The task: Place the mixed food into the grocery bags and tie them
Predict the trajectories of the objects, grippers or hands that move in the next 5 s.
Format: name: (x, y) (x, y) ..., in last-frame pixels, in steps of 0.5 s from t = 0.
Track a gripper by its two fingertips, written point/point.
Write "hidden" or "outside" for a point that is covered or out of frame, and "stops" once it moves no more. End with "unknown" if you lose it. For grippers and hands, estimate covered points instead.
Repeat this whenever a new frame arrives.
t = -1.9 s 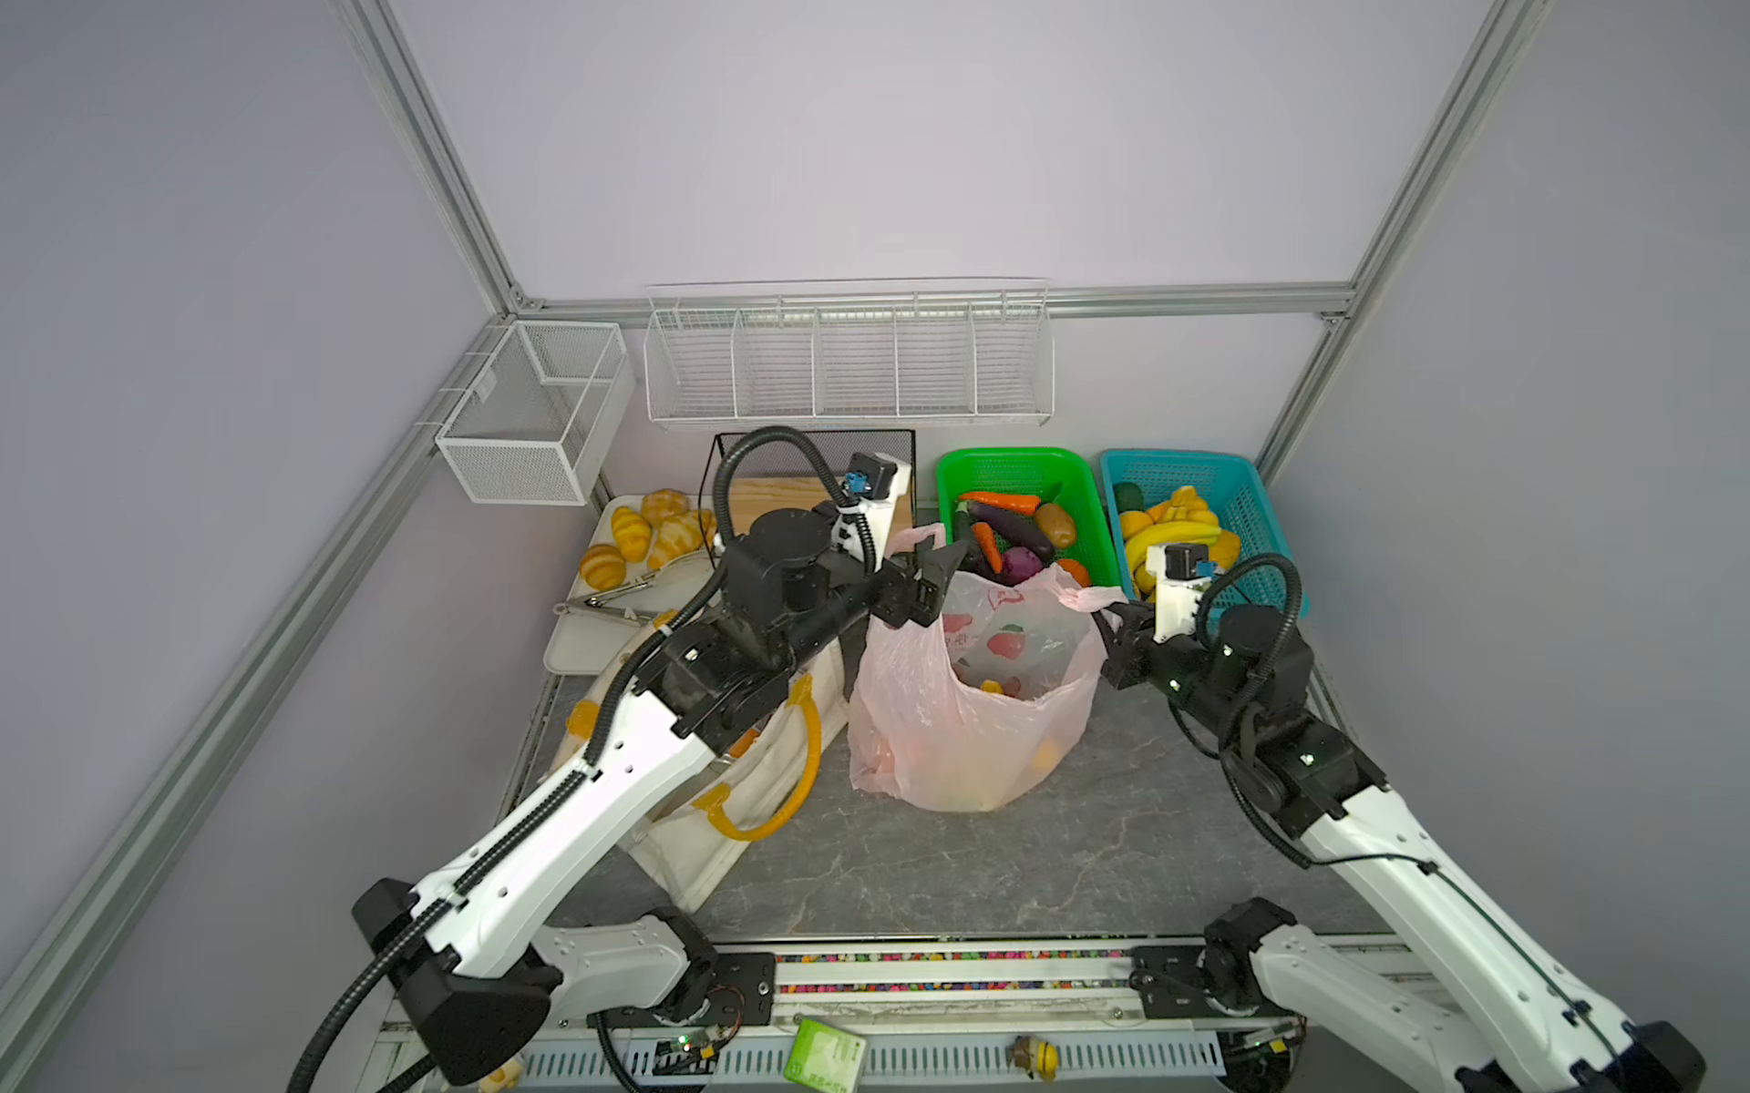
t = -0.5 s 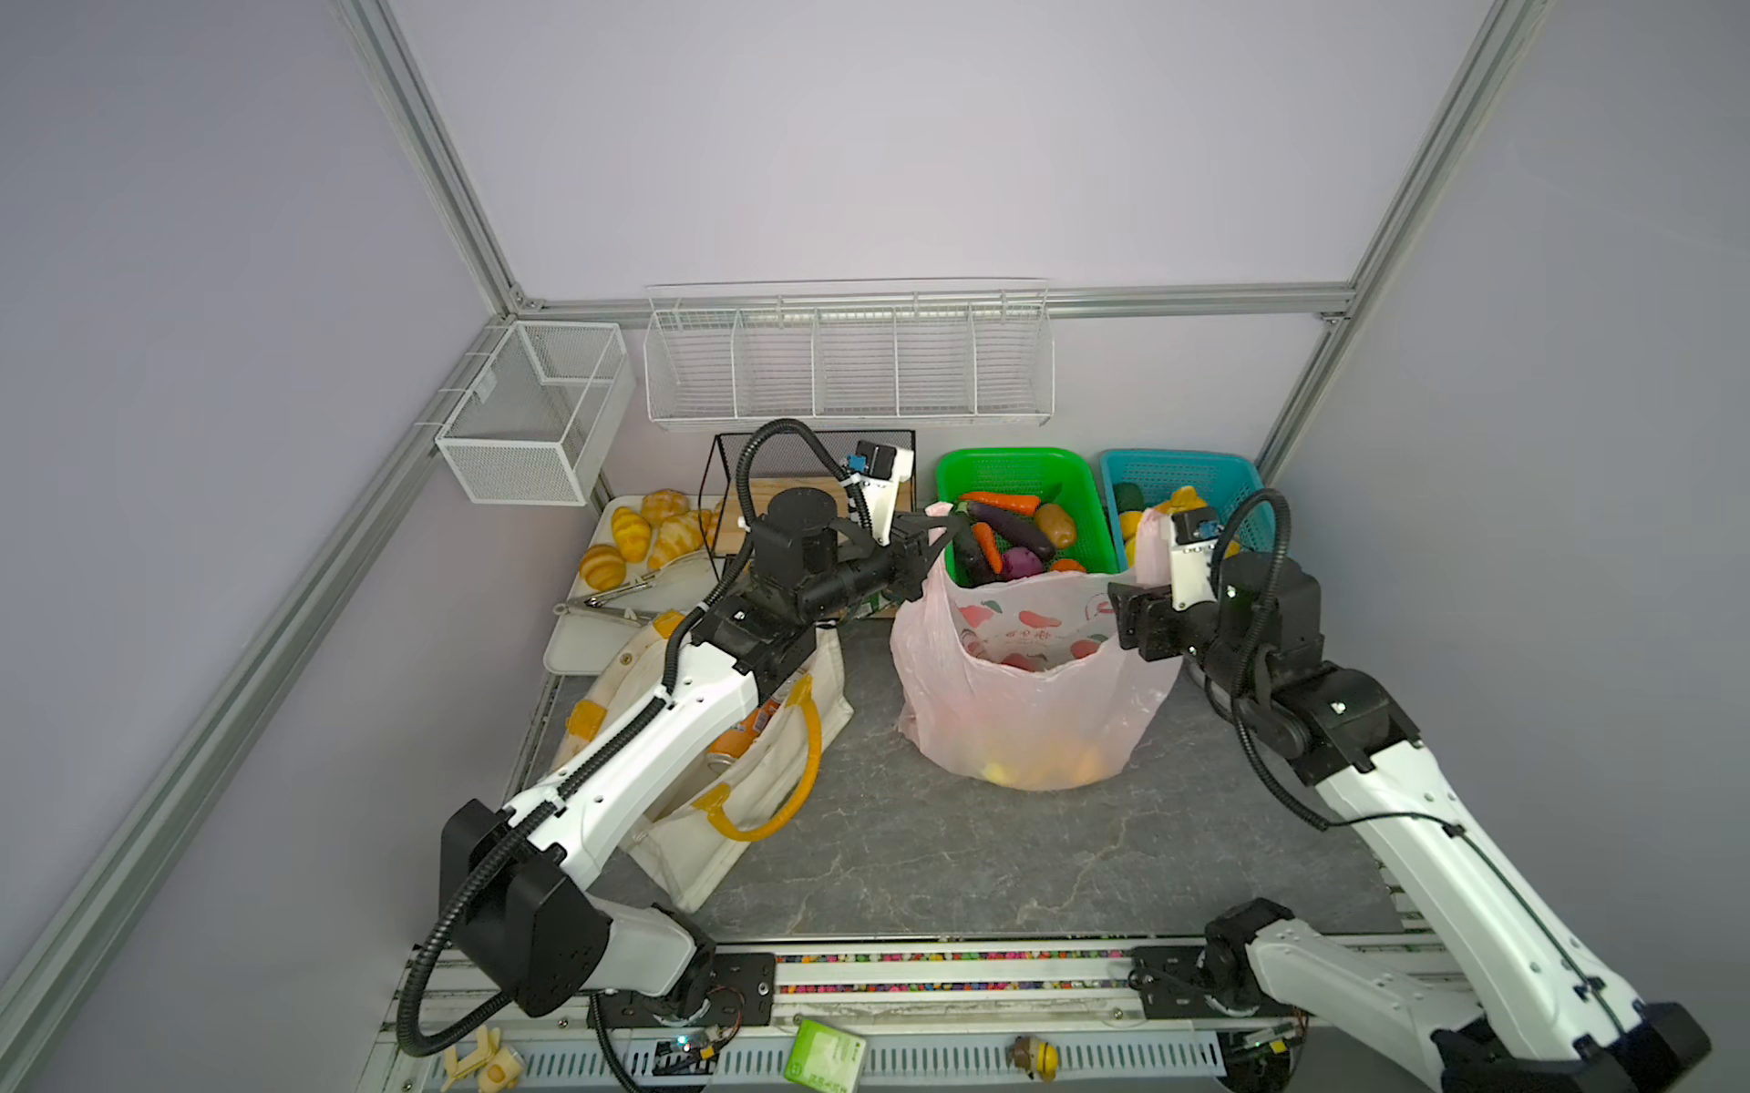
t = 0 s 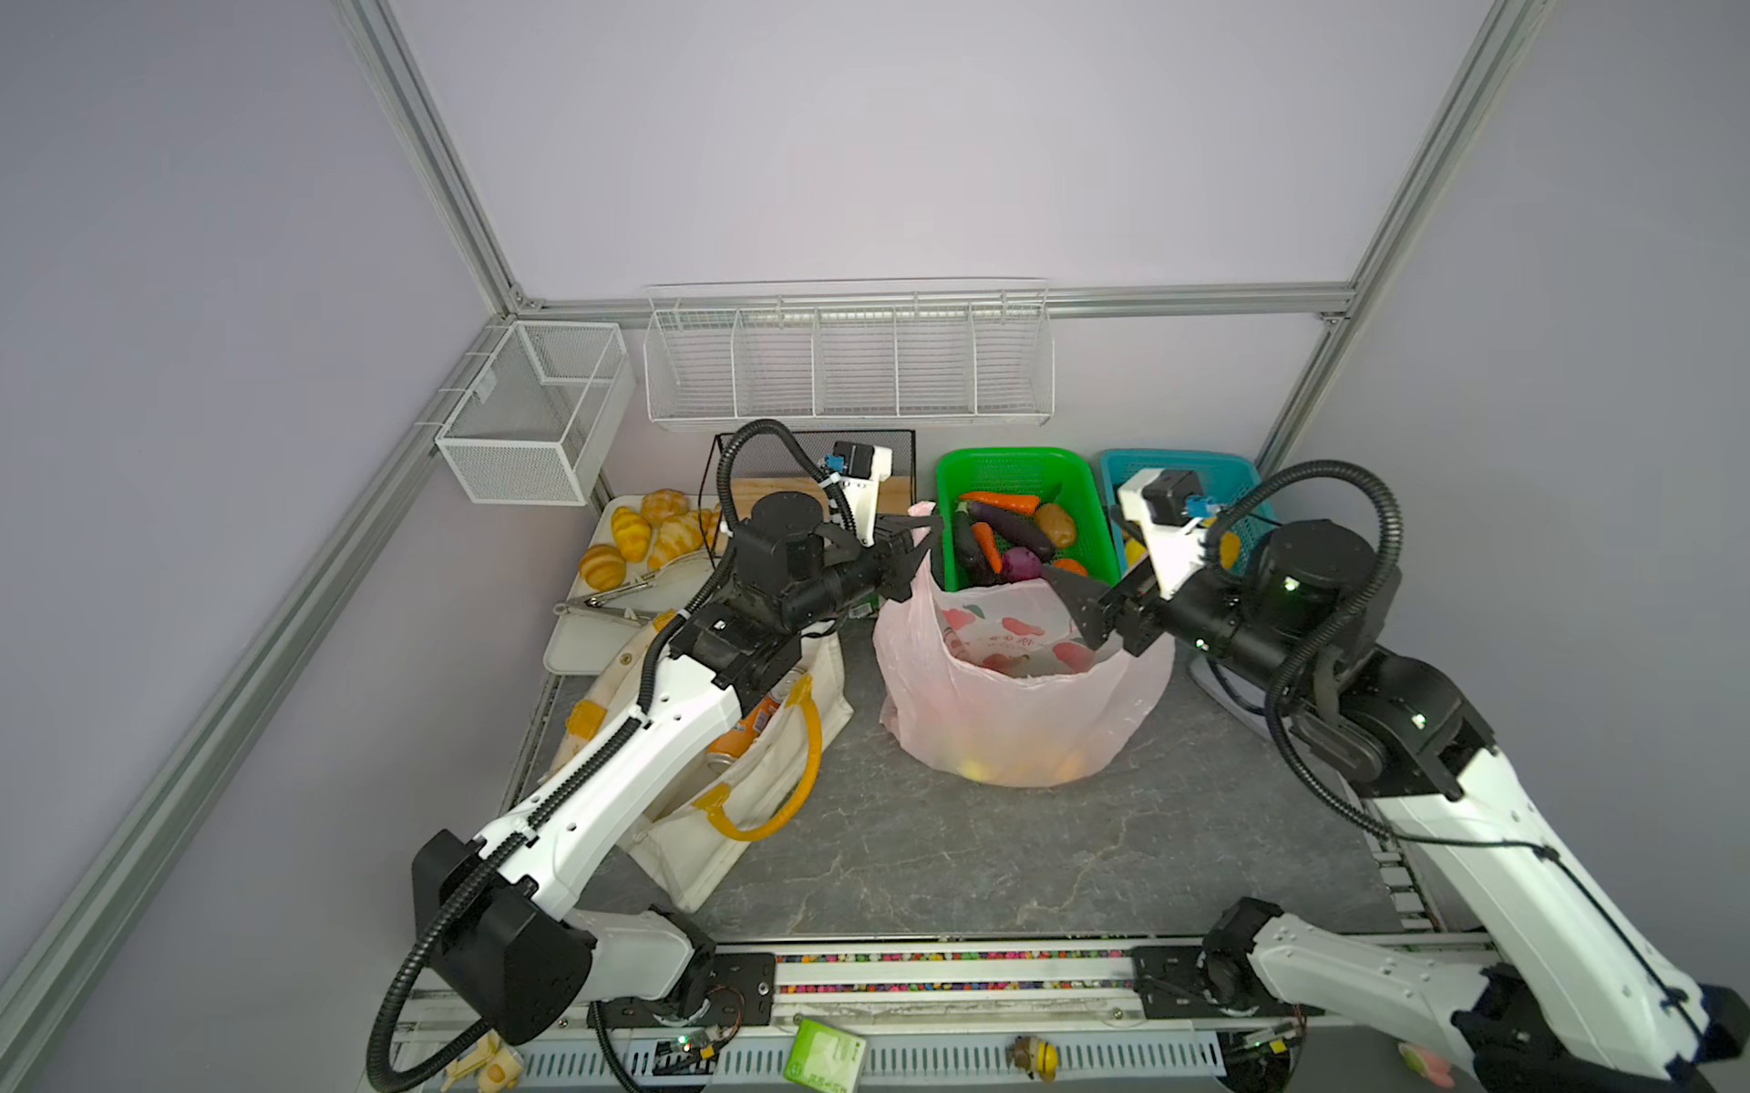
pink plastic bag: (1020, 675) (1001, 672) (990, 672) stops
right gripper: (1045, 577)/(1055, 568) (897, 645)/(905, 637) (891, 626)/(900, 618) (875, 633)/(883, 625) (886, 624)/(896, 616) (919, 628)/(930, 620) (968, 639)/(978, 630) (1009, 627)/(1017, 618) (985, 582)/(993, 574) (1005, 572)/(1014, 564) (1039, 591)/(1047, 583)

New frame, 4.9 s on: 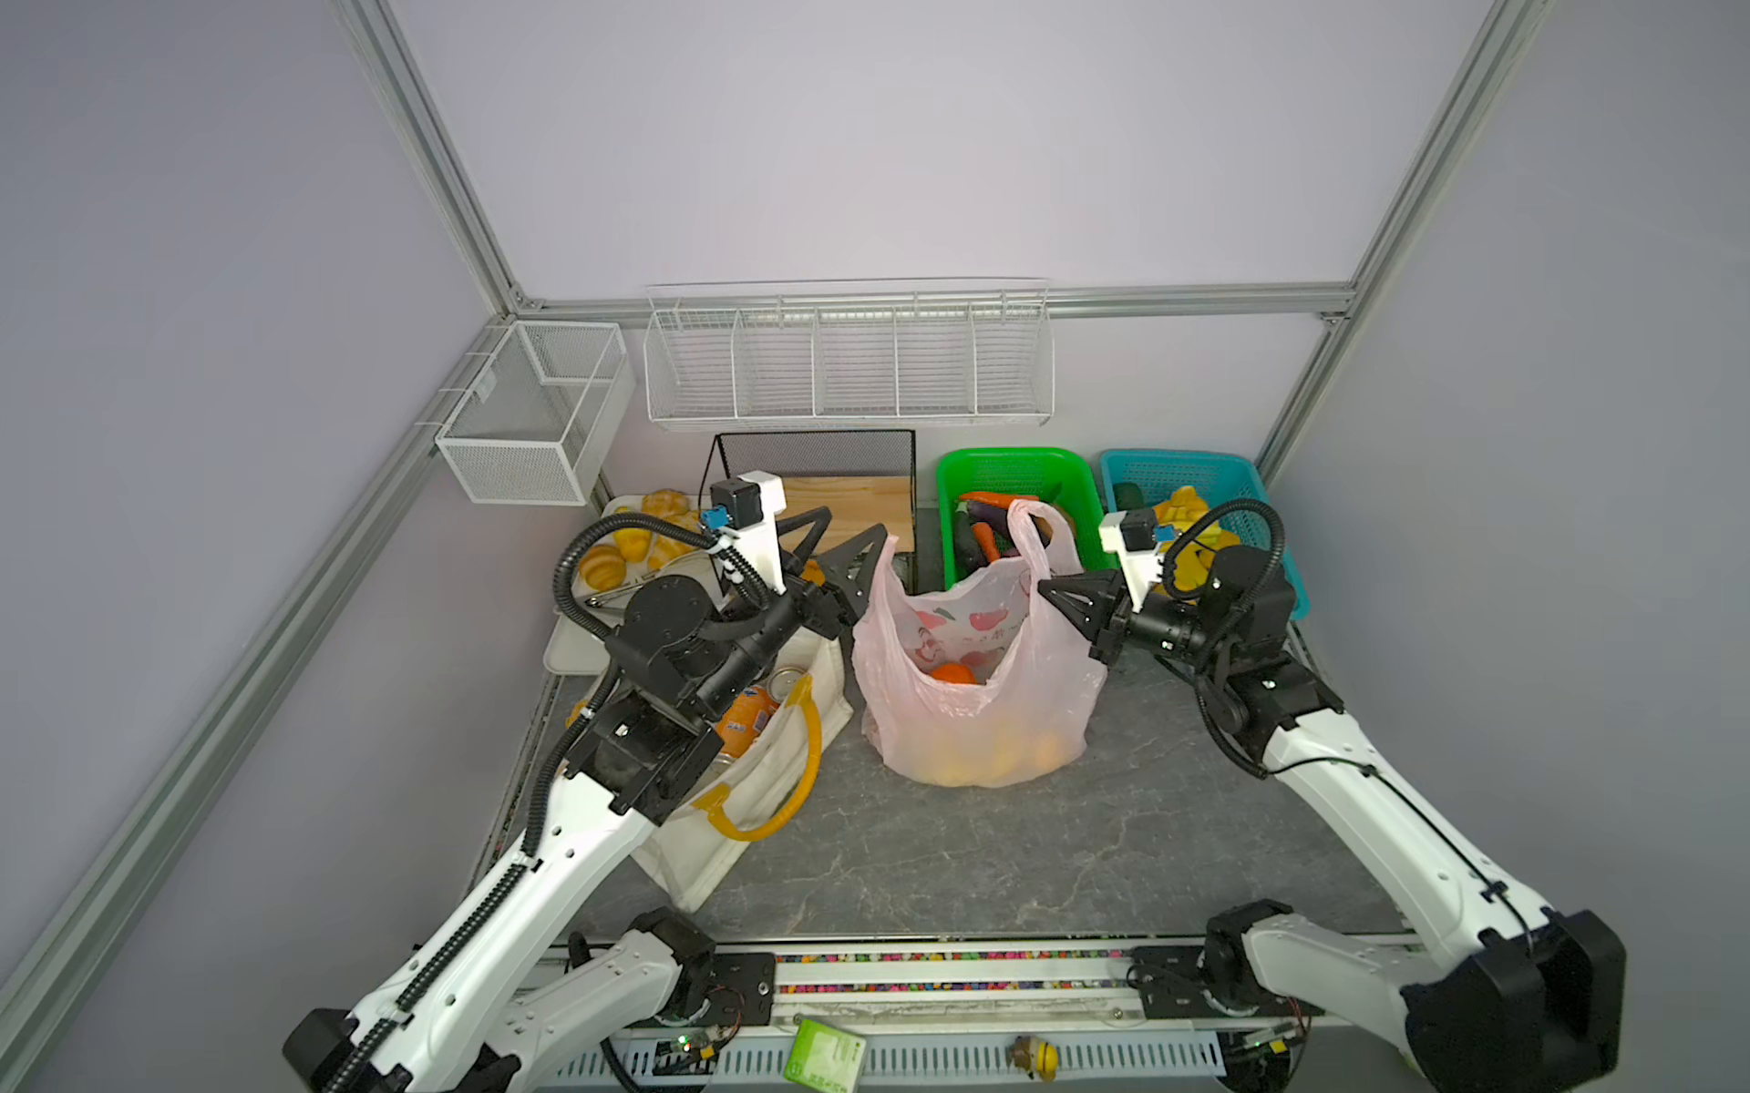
left gripper: (889, 533)/(880, 525) (1047, 563)/(1039, 555) (1065, 563)/(1058, 555) (1061, 552)/(1055, 544) (1053, 544)/(1047, 536) (1055, 544)/(1049, 536) (1049, 578)/(1041, 570) (1052, 605)/(1044, 597) (1069, 592)/(1062, 582) (1071, 577)/(1066, 566) (1070, 567)/(1065, 557)
right gripper: (1036, 587)/(1045, 579) (1047, 604)/(1055, 596) (1050, 617)/(1061, 602) (1050, 634)/(1072, 596) (1045, 623)/(1053, 615) (1038, 632)/(1046, 623) (1036, 636)/(1044, 628) (1034, 643)/(1042, 635) (1030, 651)/(1039, 643) (1027, 648)/(1034, 637) (1025, 634)/(1031, 618)

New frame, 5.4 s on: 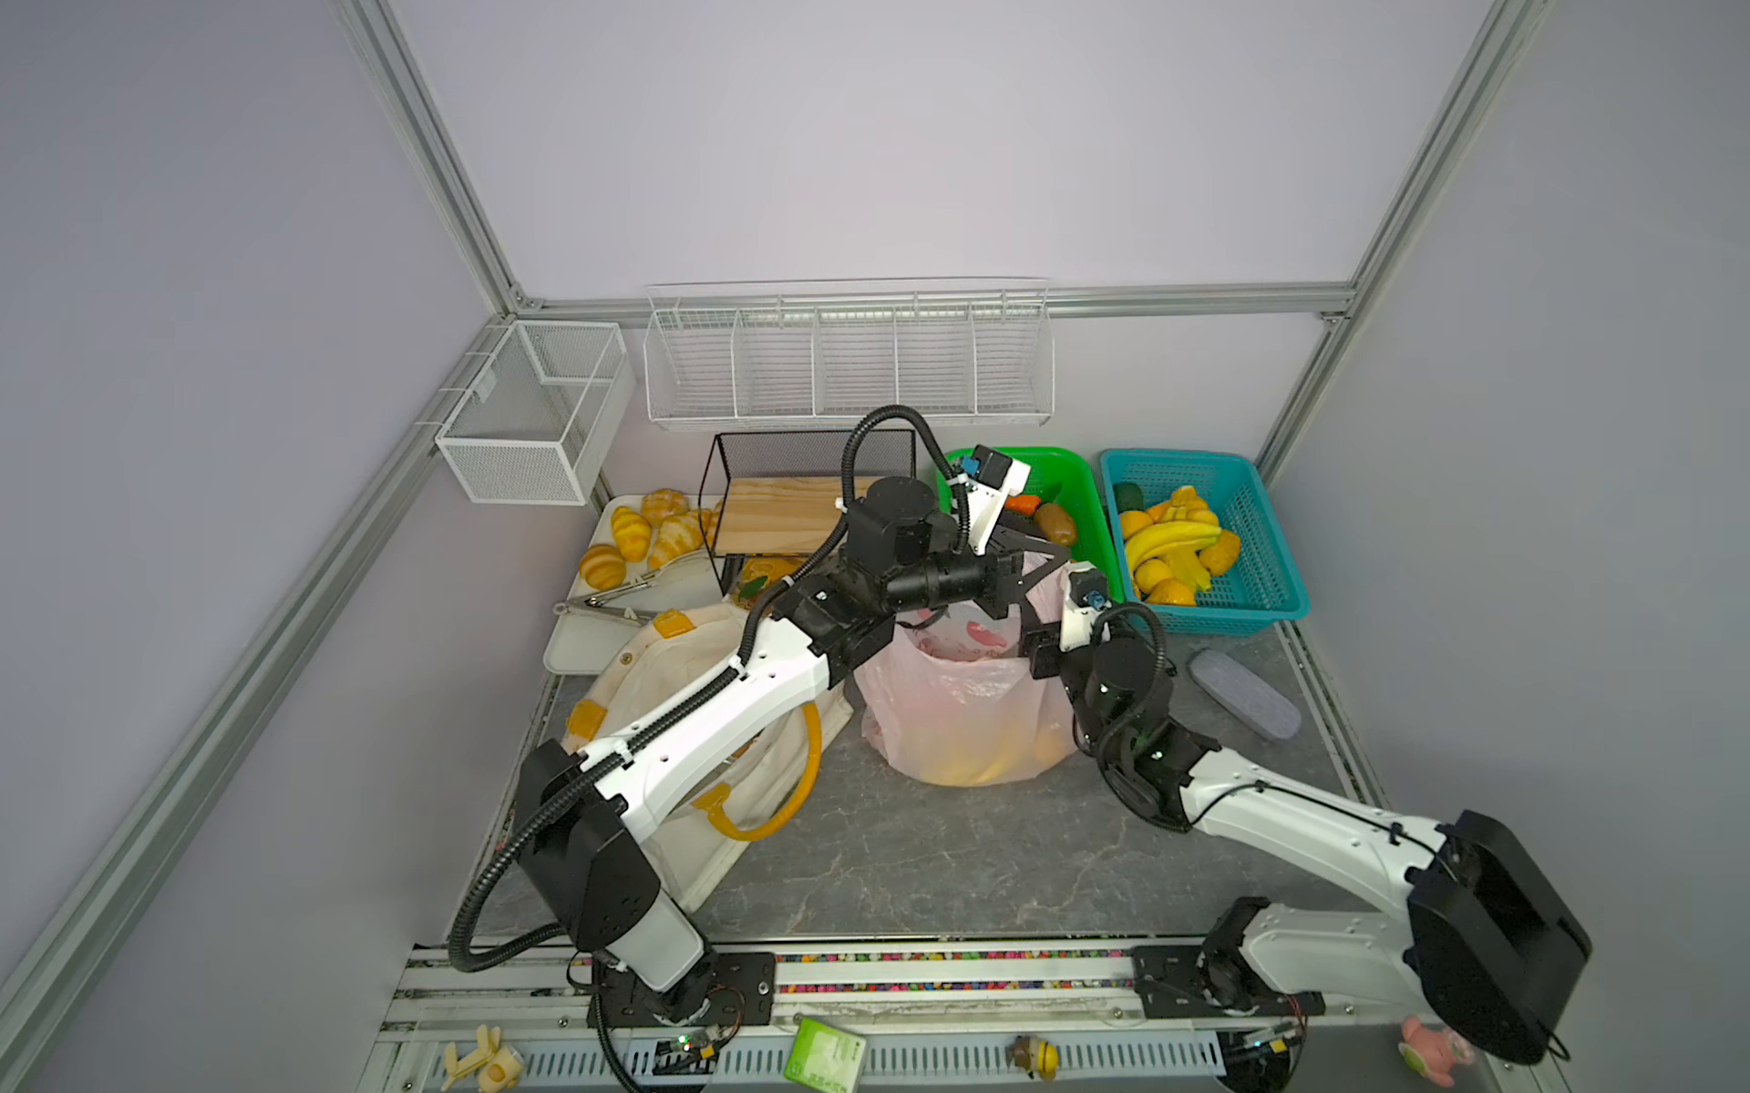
left gripper: (1069, 560)/(1064, 549) (1061, 559)/(1056, 548) (1055, 557)/(1050, 546) (1061, 560)/(1055, 549) (998, 618)/(960, 571) (950, 618)/(937, 603) (938, 609)/(930, 601) (961, 607)/(955, 599) (999, 610)/(992, 602) (1018, 613)/(1010, 604) (1020, 614)/(1012, 604)
right gripper: (1023, 623)/(1028, 604) (1018, 623)/(1028, 615) (1020, 618)/(1028, 609) (1025, 598)/(1034, 590) (1042, 596)/(1050, 587) (1046, 596)/(1055, 587) (1047, 596)/(1055, 587) (1047, 598)/(1055, 589) (1041, 603)/(1047, 595) stops

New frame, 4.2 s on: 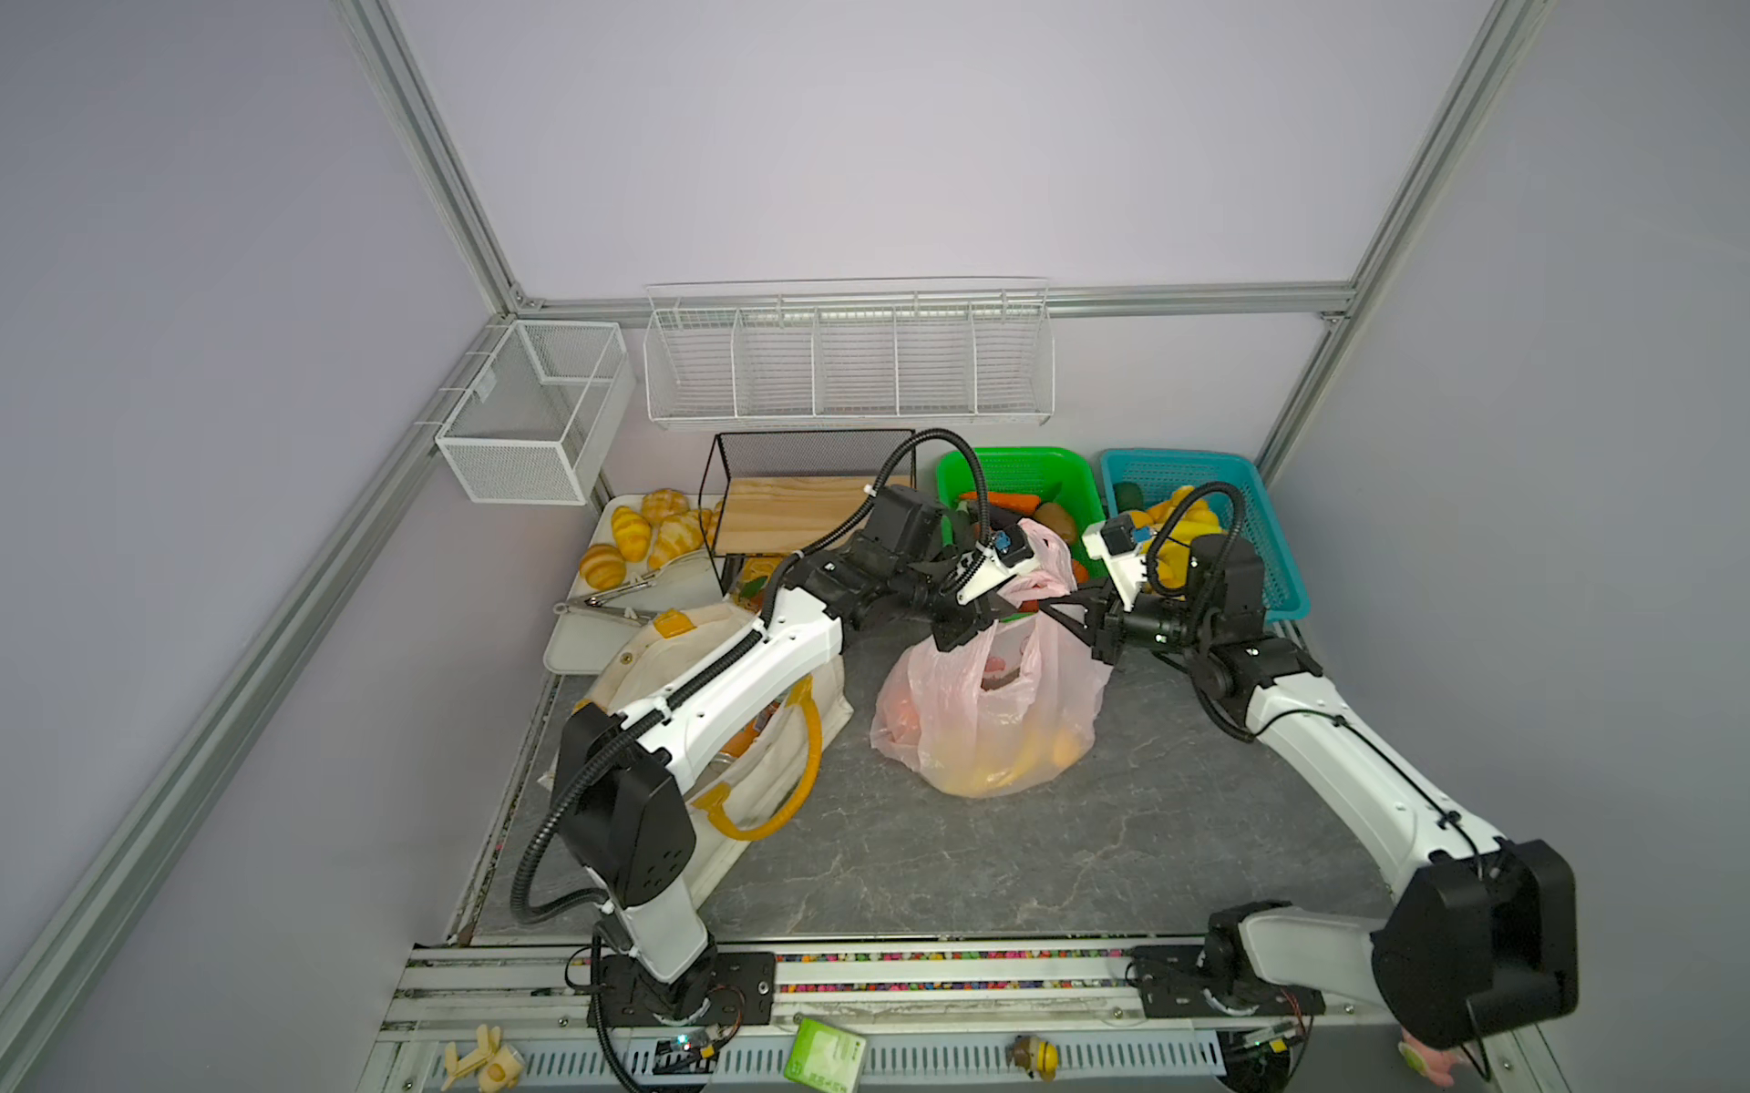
right gripper: (1036, 607)/(1042, 598) (1034, 608)/(1040, 600) (1031, 610)/(1038, 602) (1028, 612)/(1036, 604) (1030, 596)/(1039, 588) (1027, 615)/(1035, 607) (1023, 642)/(1031, 634) (1023, 647)/(1032, 639) (1031, 618)/(1042, 609) (1058, 618)/(1069, 612) (1037, 636)/(1046, 628)

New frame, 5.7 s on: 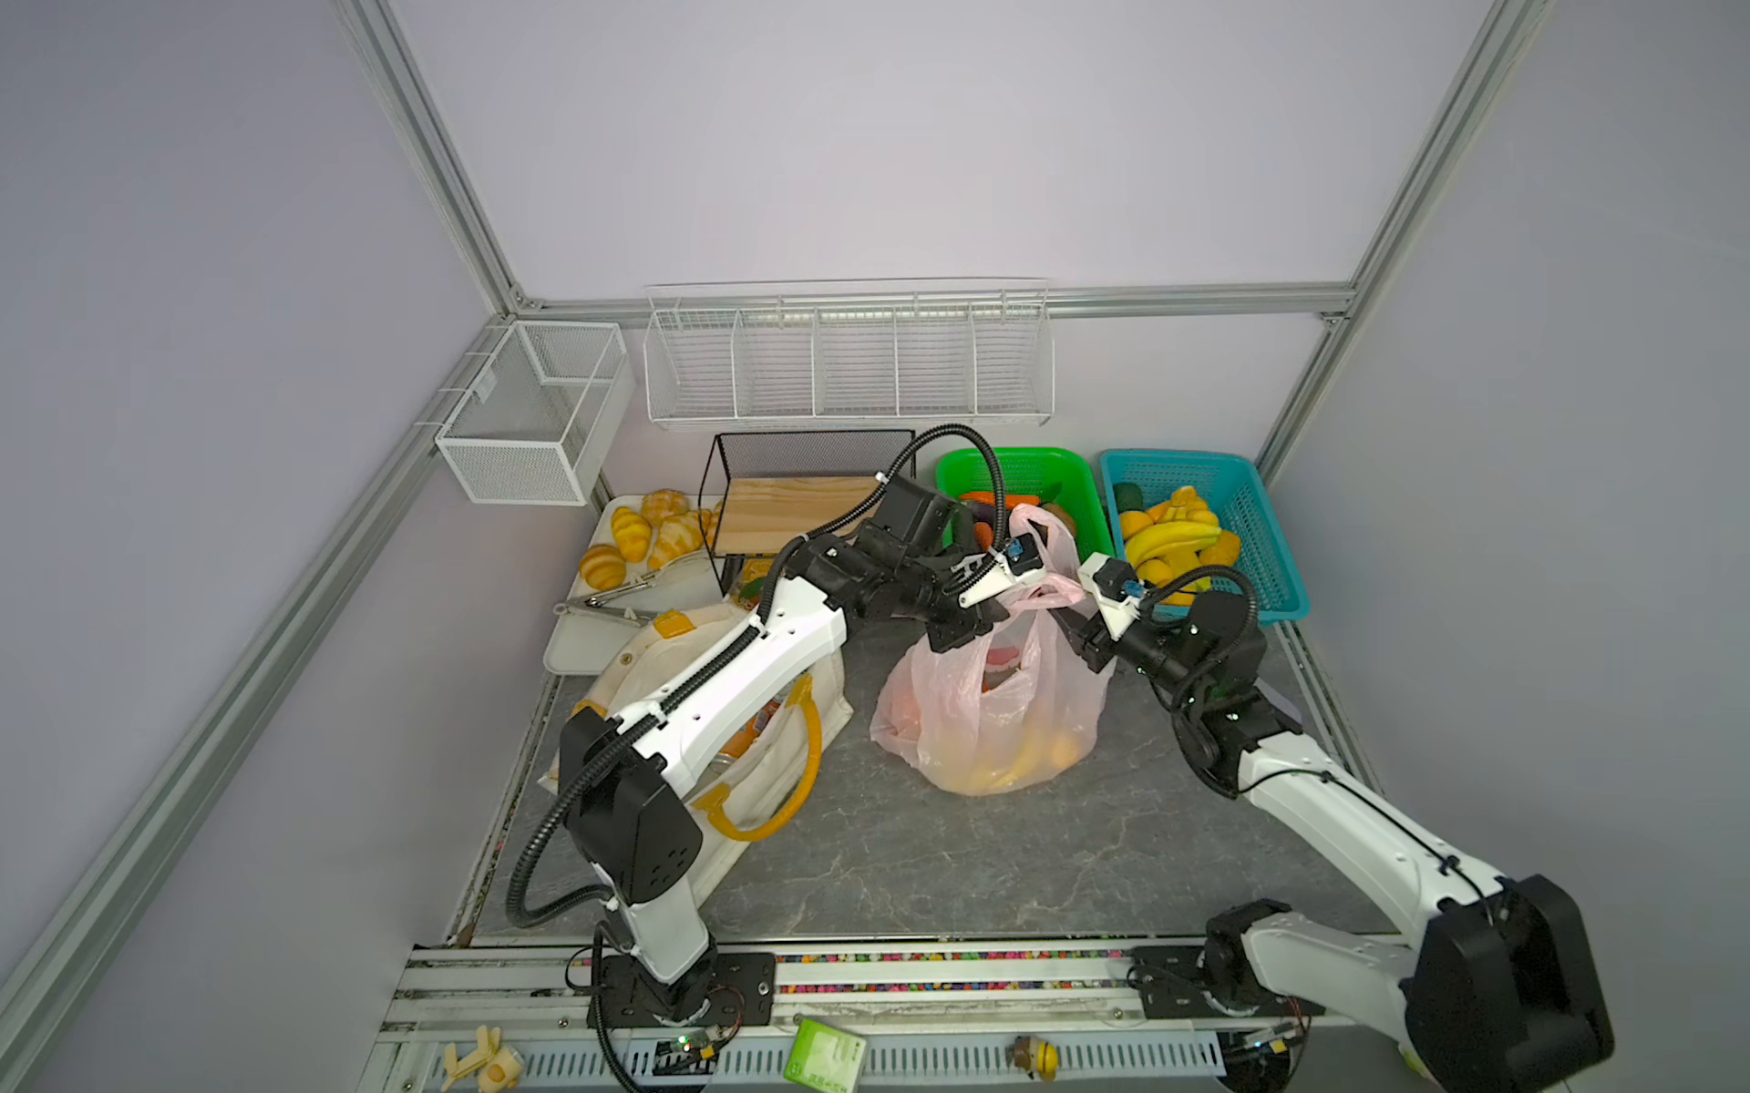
right gripper: (1047, 615)/(1058, 607) (1086, 648)/(1094, 634) (1037, 617)/(1045, 608) (1028, 605)/(1037, 596) (1033, 594)/(1041, 585) (1039, 592)/(1047, 586) (1043, 591)/(1051, 584) (1047, 590)/(1055, 582) (1053, 596)/(1066, 579) (1045, 600)/(1055, 587) (1039, 599)/(1048, 588)

